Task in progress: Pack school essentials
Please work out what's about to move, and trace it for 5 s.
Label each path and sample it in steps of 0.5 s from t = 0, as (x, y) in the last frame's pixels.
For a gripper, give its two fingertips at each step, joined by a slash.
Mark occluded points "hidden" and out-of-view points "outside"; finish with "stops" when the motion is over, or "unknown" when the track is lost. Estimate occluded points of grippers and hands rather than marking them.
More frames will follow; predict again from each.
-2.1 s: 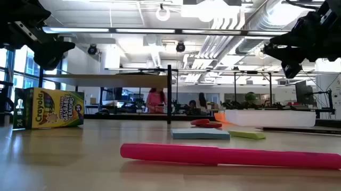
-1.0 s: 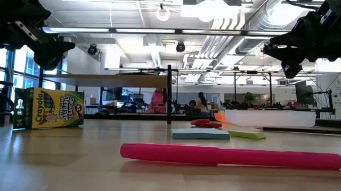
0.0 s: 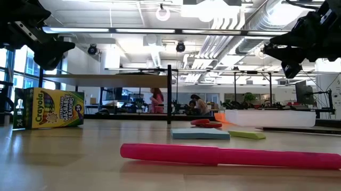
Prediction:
robot's right gripper: (269, 44)/(265, 53) (269, 44)/(264, 53) (269, 44)/(264, 53) (266, 36)/(263, 47) (275, 2)/(272, 14) (281, 13)/(280, 24) (293, 23)/(293, 33) (308, 35)/(311, 45) (333, 41)/(335, 50) outside outside

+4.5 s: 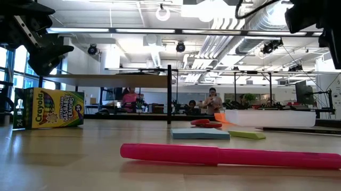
black pencil: (304, 131) (304, 131) (304, 131) (304, 131) (306, 130) (308, 130) (308, 130) (296, 112) (267, 73) (249, 53) (253, 65)
robot's left gripper: (73, 48)/(57, 16) (73, 48)/(58, 16) (74, 48)/(59, 16) (74, 49)/(61, 17) (75, 49)/(62, 18) (76, 50)/(64, 19) (76, 50)/(64, 19) (76, 50)/(64, 19) (78, 50)/(67, 22) (79, 50)/(70, 21) (84, 45)/(77, 17)
robot's right gripper: outside outside outside outside outside outside outside outside (288, 78)/(288, 78) (256, 59)/(256, 60) (272, 82)/(273, 82)

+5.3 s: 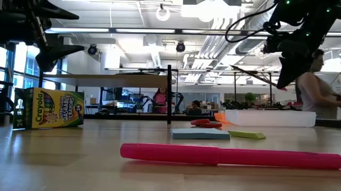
black pencil: (259, 78) (264, 84) (269, 89) (274, 95) (274, 108) hidden hidden hidden hidden hidden hidden
robot's left gripper: (84, 46)/(81, 20) (84, 47)/(83, 21) (84, 47)/(84, 23) (84, 48)/(84, 23) (84, 47)/(84, 23) (84, 48)/(84, 23) (84, 41)/(83, 15) (86, 14)/outside outside outside outside
robot's right gripper: (279, 89)/(279, 89) (264, 72)/(264, 72) (276, 82)/(276, 82) (293, 96)/(293, 96) (300, 107)/(300, 107) (297, 107)/(295, 107) (282, 92)/(284, 93) (253, 68)/(256, 71) (253, 61)/(256, 66) (254, 56)/(258, 62) (252, 33)/(257, 39)

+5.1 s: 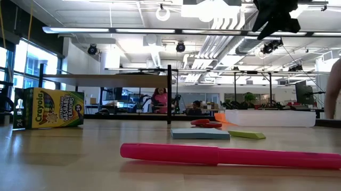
pink highlighter: (231, 156) (231, 156) (231, 156) (231, 156) (231, 156) (231, 156) (231, 156) (231, 154) (233, 150) (243, 145) (257, 123)
robot's left gripper: outside (139, 15)/outside (152, 31)/outside (178, 56)/(179, 22) (183, 102)/(187, 91) (180, 134)/(181, 143) (176, 154)/(175, 172) (175, 159)/(174, 166) (172, 165)/(172, 167) (190, 163)/(190, 164) (212, 129)/(214, 130)
robot's right gripper: (254, 33)/(259, 40) (251, 43)/(256, 49) (251, 50)/(256, 55) (252, 50)/(256, 55) (252, 50)/(256, 55) (252, 50)/(256, 55) (252, 50)/(256, 55) (256, 50)/(260, 55) (259, 48)/(262, 54) (294, 22)/(292, 35) outside

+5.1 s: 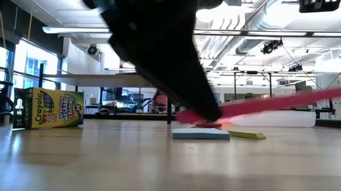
pink highlighter: (264, 105) (271, 35) (260, 2) (259, 1) (259, 1) (259, 1) (262, 2) (279, 23) (271, 29) (263, 35) (261, 47)
robot's left gripper: (220, 118)/(221, 118) (240, 55)/(242, 54) (246, 19)/(249, 16) (246, 13)/(249, 11) (246, 13)/(248, 11) (244, 15)/(247, 13) (244, 15)/(250, 10) (243, 18)/(256, 6) (217, 5)/outside (189, 18)/(190, 7) (153, 27)/(152, 15)
robot's right gripper: outside outside outside outside outside outside outside outside (301, 28)/(302, 29) (272, 29)/(273, 30) (274, 30)/(275, 31)

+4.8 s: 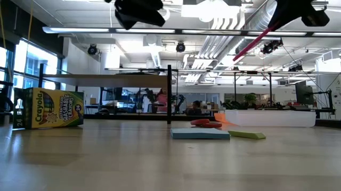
pink highlighter: (258, 39) (266, 58) (269, 75) (265, 86) (262, 98) hidden hidden hidden hidden hidden hidden
robot's left gripper: (166, 25)/(166, 14) (148, 40)/(148, 29) (164, 35)/(166, 25) (165, 42)/(167, 34) (164, 47)/(167, 40) (163, 48)/(166, 40) (164, 46)/(167, 39) (164, 46)/(166, 38) (155, 49)/(157, 38) (135, 34)/(134, 22) (127, 24)/(125, 12)
robot's right gripper: (270, 29)/(271, 30) (285, 39)/(286, 40) (266, 74)/(267, 75) (268, 91)/(269, 92) (262, 98)/(264, 99) (258, 92)/(265, 97) (254, 75)/(259, 81) (250, 44)/(254, 50) (257, 43)/(262, 49) (253, 41)/(258, 47) (311, 33)/(315, 42)

